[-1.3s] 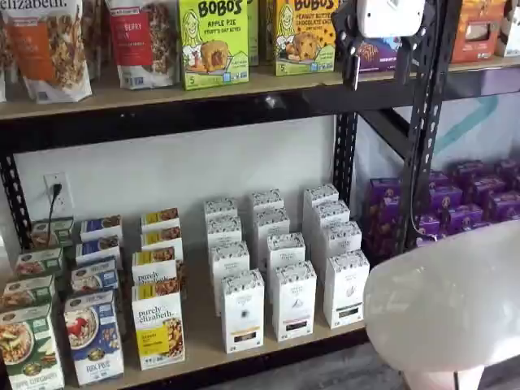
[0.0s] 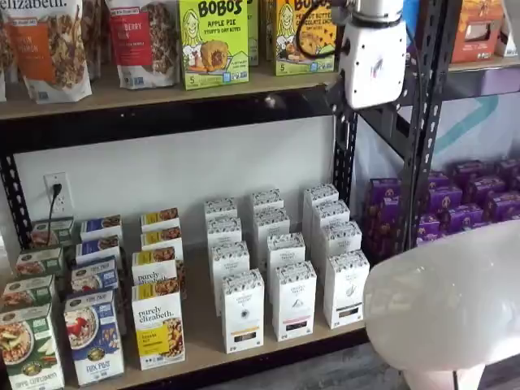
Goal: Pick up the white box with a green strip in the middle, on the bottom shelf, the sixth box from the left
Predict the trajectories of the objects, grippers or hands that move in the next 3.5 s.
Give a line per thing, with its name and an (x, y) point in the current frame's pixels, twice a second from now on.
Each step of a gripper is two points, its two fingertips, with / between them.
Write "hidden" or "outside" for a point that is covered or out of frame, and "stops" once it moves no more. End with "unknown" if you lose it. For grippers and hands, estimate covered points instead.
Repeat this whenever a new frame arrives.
black two-finger robot gripper: (342, 145)/(391, 139) (341, 189)/(384, 182) (339, 233)/(377, 226) (341, 258)/(369, 251) (347, 276)/(363, 266) (349, 291)/(364, 278) (340, 289)/(364, 279) (330, 284)/(363, 277)

